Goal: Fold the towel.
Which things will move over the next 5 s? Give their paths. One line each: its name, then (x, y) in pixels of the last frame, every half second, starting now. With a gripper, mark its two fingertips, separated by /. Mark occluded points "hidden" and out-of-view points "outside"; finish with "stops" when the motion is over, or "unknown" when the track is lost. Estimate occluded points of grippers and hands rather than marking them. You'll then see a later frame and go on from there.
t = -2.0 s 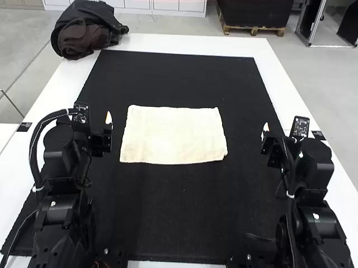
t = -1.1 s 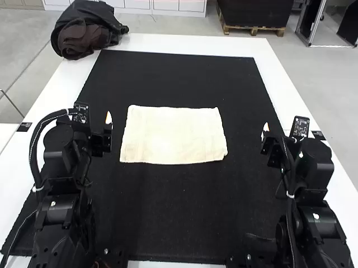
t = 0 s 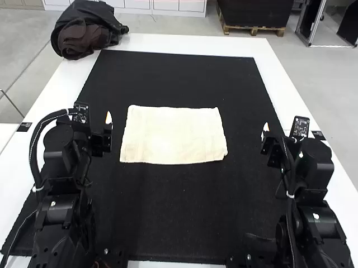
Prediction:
robot's left gripper: (79, 111)/(109, 114) (79, 111)/(109, 114) (79, 111)/(109, 114) (81, 111)/(110, 115) (64, 81)/(99, 84) (66, 21)/(99, 25) (85, 78)/(111, 79) (98, 112)/(122, 113) (108, 115)/(129, 114) (116, 114)/(136, 114) (119, 112)/(138, 111)
robot's right gripper: (268, 124)/(297, 126) (268, 124)/(297, 126) (268, 124)/(297, 126) (268, 125)/(297, 125) (278, 98)/(313, 94) (270, 44)/(299, 40) (261, 73)/(287, 69) (238, 112)/(259, 110) (219, 111)/(238, 108) (216, 111)/(234, 108) (213, 116)/(229, 114)

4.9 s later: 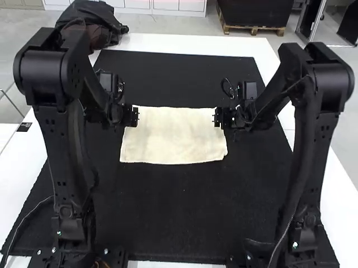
robot's left gripper: (119, 114)/(138, 114) (120, 114)/(139, 114) (121, 114)/(140, 113) (122, 118)/(140, 118) (132, 117)/(132, 117) (132, 115)/(132, 115) (131, 105)/(131, 105) (129, 108)/(129, 108) (128, 105)/(128, 105) (127, 108)/(127, 108) (124, 114)/(124, 114)
robot's right gripper: (213, 116)/(230, 114) (211, 113)/(227, 111) (210, 113)/(225, 110) (209, 113)/(225, 110) (217, 113)/(217, 113) (219, 113)/(219, 113) (221, 109)/(221, 109) (222, 102)/(222, 102) (225, 103)/(225, 103) (225, 109)/(225, 109) (226, 116)/(226, 116)

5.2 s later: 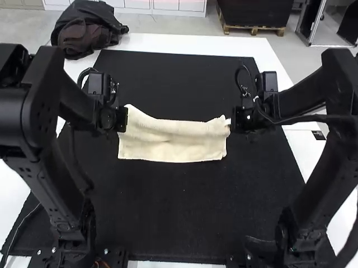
cream towel: (172, 138) (172, 145) (172, 148) (173, 150) (174, 152) (174, 152) (174, 152) (175, 152) (176, 151) (176, 150) (173, 150)
robot's left gripper: (123, 117)/(123, 117) (122, 128)/(123, 128) (122, 136)/(122, 136) (111, 140)/(130, 141) (99, 124)/(122, 124) (97, 121)/(121, 120) (96, 115)/(120, 115) stops
robot's right gripper: (226, 119)/(226, 119) (228, 133)/(228, 133) (229, 139)/(229, 139) (227, 140)/(237, 140) (225, 137)/(243, 137) (218, 138)/(235, 137) (216, 139)/(233, 137) (215, 143)/(231, 140) (224, 141)/(224, 141) (225, 126)/(225, 126) (215, 127)/(215, 127)

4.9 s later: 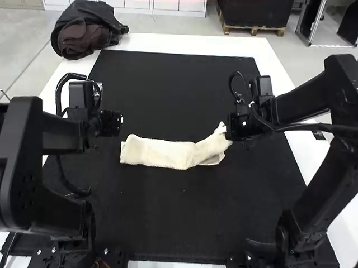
cream towel: (175, 150) (168, 148) (163, 148) (156, 149) (150, 149) (146, 149) (145, 152) stops
robot's left gripper: (95, 115)/(120, 115) (95, 116)/(119, 116) (93, 116)/(118, 116) (86, 113)/(111, 112) (82, 112)/(108, 110) (76, 112)/(103, 110) (76, 113)/(102, 110) (76, 112)/(102, 109) (77, 110)/(103, 108) stops
robot's right gripper: (220, 128)/(220, 128) (198, 121)/(198, 121) (180, 116)/(180, 116) (161, 116)/(161, 116) (141, 122)/(141, 122) (130, 123)/(130, 123) (115, 116)/(130, 110) (138, 103)/(138, 103) (141, 124)/(141, 124) (138, 136)/(138, 136) (134, 148)/(134, 148)

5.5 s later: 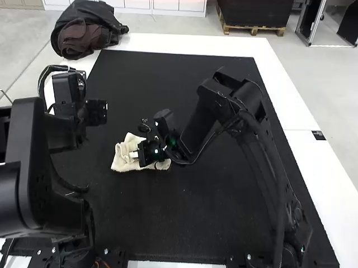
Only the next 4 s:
robot's left gripper: (77, 103)/(104, 101) (74, 82)/(101, 80) (74, 43)/(103, 43) outside outside (22, 7)/(72, 8) (74, 72)/(109, 82) (89, 110)/(118, 120) (72, 115)/(102, 112)
robot's right gripper: (129, 152)/(129, 152) (129, 117)/(129, 117) (166, 31)/(166, 31) outside outside (321, 28)/outside (276, 96)/(307, 100) (265, 123)/(293, 126) (265, 123)/(293, 126)

